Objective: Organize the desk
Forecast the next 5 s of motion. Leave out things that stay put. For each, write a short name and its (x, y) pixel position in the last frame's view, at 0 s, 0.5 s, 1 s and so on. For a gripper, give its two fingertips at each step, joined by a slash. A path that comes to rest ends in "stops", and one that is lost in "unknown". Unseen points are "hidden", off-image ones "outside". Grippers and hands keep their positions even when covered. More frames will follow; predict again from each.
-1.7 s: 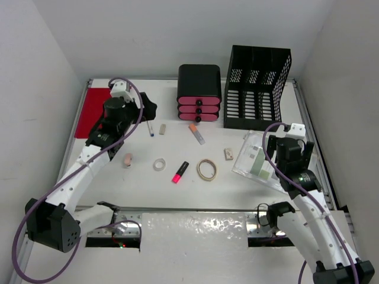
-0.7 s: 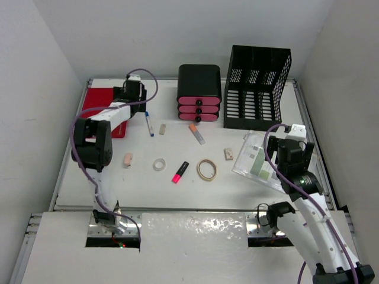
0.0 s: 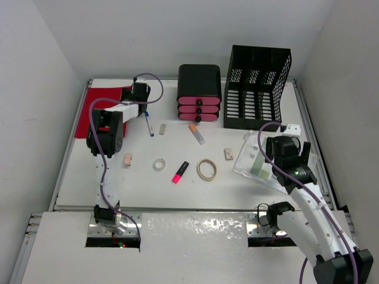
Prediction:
red plastic folder: (102, 112) (102, 113) (102, 113) (102, 113) (102, 113) (102, 113) (102, 113) (102, 113) (107, 112) (113, 110) (116, 111)
robot's left gripper: (122, 105)/(136, 107) (118, 105)/(129, 106) (125, 107)/(126, 107) (132, 111)/(133, 111) (104, 87)/(105, 87) (66, 103)/(67, 103) (74, 114)/(75, 113) (78, 115)/(78, 114) (91, 119)/(92, 119) (114, 113)/(115, 112) (125, 115)/(125, 114)
robot's right gripper: (275, 153)/(300, 157) (275, 154)/(299, 157) (276, 153)/(300, 157) (256, 148)/(279, 148) (204, 141)/(221, 133) (165, 131)/(179, 122) (152, 121)/(165, 113) (144, 117)/(156, 111) (139, 113)/(150, 109) (142, 116)/(153, 112) (141, 101)/(154, 96)

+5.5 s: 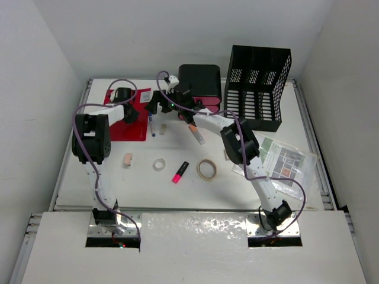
red plastic folder: (125, 115) (130, 117) (130, 117) (130, 117) (130, 117) (128, 117) (124, 117) (121, 117) (120, 118) (121, 120) (125, 133)
blue and white pen: (152, 124) (157, 123) (157, 123) (157, 123) (160, 122) stops
pink mini stapler: (128, 160) (128, 160) (128, 160) (128, 160) (128, 160) (128, 160) (128, 160) (128, 160) (128, 160) (128, 160) (138, 159)
robot's left gripper: (137, 122)/(137, 121) (143, 134)/(143, 133) (113, 106)/(113, 105) (98, 119)/(99, 118) (102, 122)/(103, 122) (104, 123)/(105, 123) (105, 123)/(105, 123) (105, 123)/(105, 123) (105, 123)/(106, 123) (84, 100)/(87, 96) (92, 112)/(93, 112)
robot's right gripper: (146, 107)/(159, 104) (148, 108)/(162, 104) (147, 107)/(160, 104) (141, 125)/(153, 122) (142, 129)/(154, 128) (140, 125)/(151, 126) (136, 123)/(143, 125) (135, 124)/(138, 125) (137, 129)/(137, 129) (142, 121)/(142, 121) (146, 118)/(146, 118)

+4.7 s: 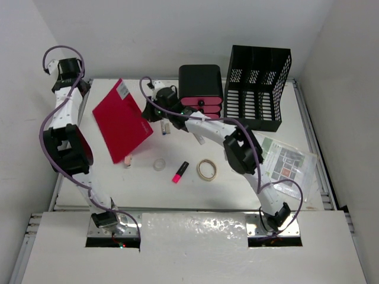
red plastic folder: (122, 121) (126, 138) (127, 140) (127, 144) (128, 146) (128, 144) (126, 142) (124, 138) (120, 108) (180, 72) (250, 56)
pink mini stapler: (128, 160) (141, 159) (141, 159) hidden hidden hidden (143, 159) stops
robot's left gripper: (80, 96)/(84, 91) (97, 122)/(97, 121) (96, 139)/(97, 138) (95, 165)/(95, 165) (98, 154)/(99, 154) (98, 151)/(98, 151) (98, 150)/(98, 150) (99, 145)/(99, 145) (74, 113)/(75, 112) (94, 134)/(95, 133) (104, 134)/(105, 133)
robot's right gripper: (142, 115)/(142, 115) (146, 120)/(147, 120) (147, 123)/(148, 123) (148, 125)/(148, 125) (153, 137)/(153, 137) (148, 142)/(153, 141) (142, 144)/(146, 144) (138, 134)/(139, 134) (135, 115)/(135, 115) (200, 75)/(201, 75) (255, 84)/(256, 84)

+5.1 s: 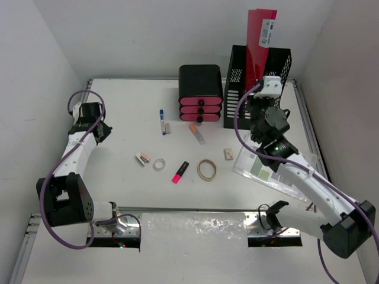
red plastic folder: (258, 56) (254, 58) (248, 54) (245, 53) (245, 63) (246, 70) stops
robot's left gripper: (105, 134)/(107, 133) (109, 136)/(110, 135) (109, 139)/(110, 138) (109, 138)/(110, 137) (111, 138)/(112, 137) (112, 140)/(113, 139) stops
robot's right gripper: (256, 84)/(257, 84) (250, 87)/(251, 87) (245, 76)/(246, 76) (241, 81)/(242, 81) (241, 88)/(242, 89) (238, 84)/(253, 87) (242, 53)/(260, 53) (257, 53)/(276, 54) (278, 56)/(296, 61) (271, 56)/(286, 60) (274, 46)/(290, 50)

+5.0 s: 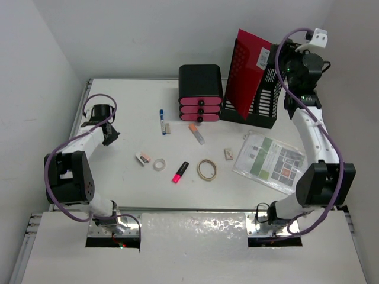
red plastic folder: (248, 72) (248, 72) (248, 72) (247, 70) (244, 66) (242, 64) (241, 61) (239, 62) (241, 69) (244, 71) (246, 72)
robot's left gripper: (112, 141)/(113, 140) (112, 142)/(113, 141) (112, 142)/(113, 142) (112, 142)/(113, 142) (112, 142)/(113, 142) (112, 144)/(114, 144) (112, 147)/(114, 146) (112, 147)/(113, 146) (112, 147)/(113, 146) (114, 146)/(115, 145) (132, 143)/(133, 142)
robot's right gripper: (274, 46)/(290, 50) (263, 43)/(276, 46) (258, 45)/(267, 47) (259, 56)/(259, 56) (254, 53)/(255, 53) (248, 63)/(249, 63) (246, 58)/(246, 58) (242, 60)/(243, 60) (232, 65)/(245, 65) (275, 58)/(296, 62) (297, 143)/(311, 156)

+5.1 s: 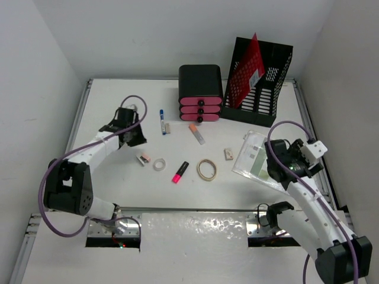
clear document pouch: (275, 165) (275, 165) (275, 165) (274, 161) (278, 157) (284, 155) (297, 128) (293, 93) (288, 80) (279, 71) (276, 62)
robot's left gripper: (146, 142)/(147, 142) (214, 137)/(215, 138) (229, 142)/(229, 143) (226, 146)/(226, 147) (218, 147)/(219, 147) (221, 137)/(222, 138) (214, 134)/(215, 134) (206, 138)/(207, 139) (197, 137)/(198, 137) (191, 133)/(192, 134) (185, 133)/(186, 134)
robot's right gripper: (302, 154)/(314, 169) (293, 176)/(304, 191) (291, 182)/(300, 198) (285, 178)/(291, 191) (288, 178)/(288, 178) (307, 156)/(307, 156) (311, 113)/(311, 113) (312, 77)/(312, 77) (303, 57)/(303, 57) (292, 47)/(292, 47) (282, 41)/(282, 41)

